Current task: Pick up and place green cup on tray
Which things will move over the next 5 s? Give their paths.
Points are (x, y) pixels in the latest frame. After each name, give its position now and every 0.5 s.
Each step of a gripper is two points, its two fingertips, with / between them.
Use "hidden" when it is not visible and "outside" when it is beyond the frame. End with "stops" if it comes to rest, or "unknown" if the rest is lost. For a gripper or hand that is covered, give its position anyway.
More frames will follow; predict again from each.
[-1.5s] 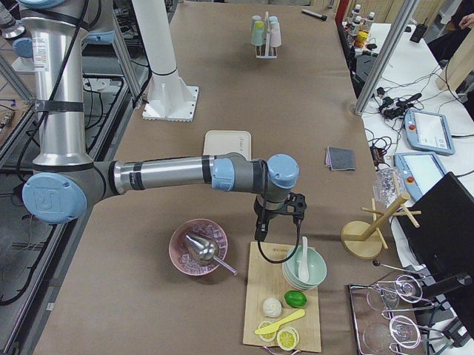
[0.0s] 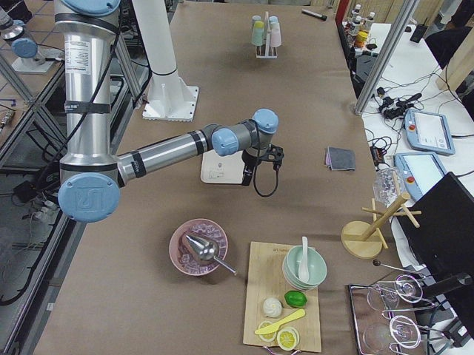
robot's left gripper: outside outside outside outside outside outside outside (258, 4)/(253, 9) (249, 15)/(245, 19) (236, 26)/(234, 29) (226, 35)/(224, 39)
robot's right gripper: (247, 167)/(244, 185) (240, 168)/(238, 185) (238, 169)/(237, 185) (235, 175)/(235, 190) (233, 179)/(233, 190) (233, 181)/(233, 188) (233, 182)/(232, 189) (232, 184)/(232, 186) (232, 185)/(232, 186) (232, 184)/(232, 185) (231, 176)/(231, 177)

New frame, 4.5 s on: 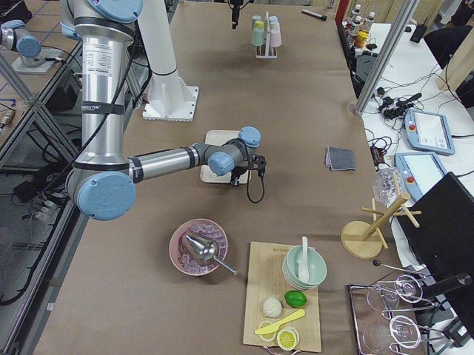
cream rectangular tray: (227, 156) (226, 153) (226, 149) (233, 137) (241, 126) (244, 116) (244, 105) (243, 97) (242, 95) stops
robot's left gripper: (235, 26)/(233, 29) (225, 36)/(223, 40) (223, 38)/(218, 44) (233, 34)/(222, 41) (239, 29)/(227, 36) (241, 27)/(231, 33) (243, 27)/(237, 28) (241, 30)/(238, 27) (241, 34)/(239, 30) (244, 35)/(241, 31) (245, 36)/(242, 31)
robot's right gripper: (232, 183)/(232, 185) (231, 176)/(231, 177) (231, 172)/(231, 173) (232, 169)/(232, 170) (245, 153)/(245, 154) (251, 139)/(251, 140) (250, 125)/(250, 126) (248, 116)/(248, 116) (248, 111)/(248, 112) stops

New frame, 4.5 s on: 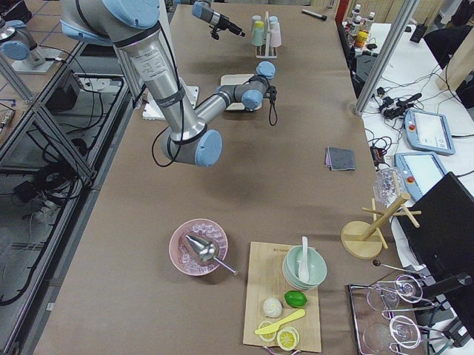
robot's right gripper: (246, 110)/(246, 111) (246, 111)/(246, 111) (247, 111)/(247, 111) (247, 111)/(247, 113) (255, 106)/(253, 120) (259, 109)/(257, 125) (254, 127)/(253, 145) (253, 144)/(254, 162) (257, 150)/(259, 169) (260, 168)/(263, 188) (259, 182)/(262, 203)

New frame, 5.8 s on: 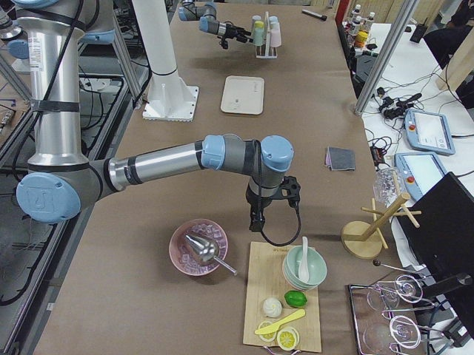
robot's right gripper: (251, 203)/(253, 228) (243, 213)/(245, 239) (242, 218)/(244, 244) (245, 222)/(249, 248) (243, 223)/(246, 250) (241, 225)/(244, 251) (242, 223)/(244, 250) (242, 225)/(243, 252) stops

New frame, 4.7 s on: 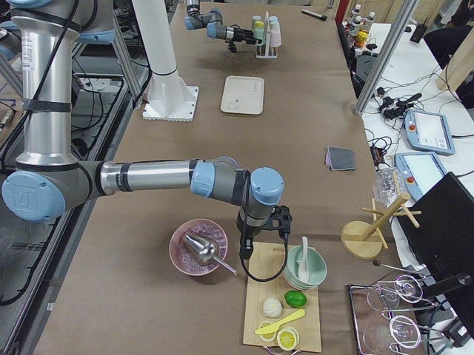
green cup: (258, 36) (258, 36) (259, 36) (260, 35) (261, 32) (262, 30) (263, 27) (264, 23) stops
robot's left gripper: (261, 41)/(259, 36) (261, 42)/(259, 37) (261, 41)/(260, 37) (262, 40)/(261, 35) (263, 38)/(262, 33) (264, 35)/(263, 30) (265, 33)/(264, 28) (266, 29)/(265, 24) (267, 24)/(266, 22) (267, 22)/(265, 24) (267, 19)/(264, 26)

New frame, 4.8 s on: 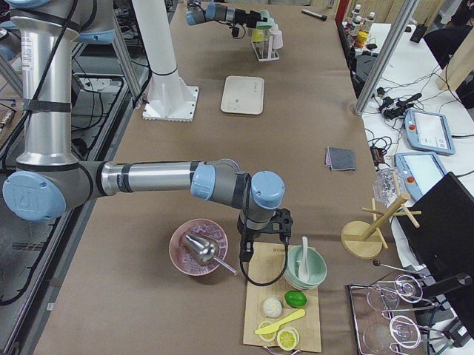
green cup: (264, 20) (261, 24) (259, 29) (255, 35) (257, 46) (258, 56) (259, 64) (259, 70) (257, 73) (257, 75) (256, 77)
robot's left gripper: (267, 21)/(265, 25) (266, 20)/(263, 29) (264, 24)/(260, 35) (261, 32)/(256, 43) (261, 46)/(257, 56) (262, 55)/(259, 64) (263, 65)/(260, 73) (262, 69)/(260, 76) (260, 73)/(258, 79) (259, 75)/(257, 82) (259, 76)/(256, 84)

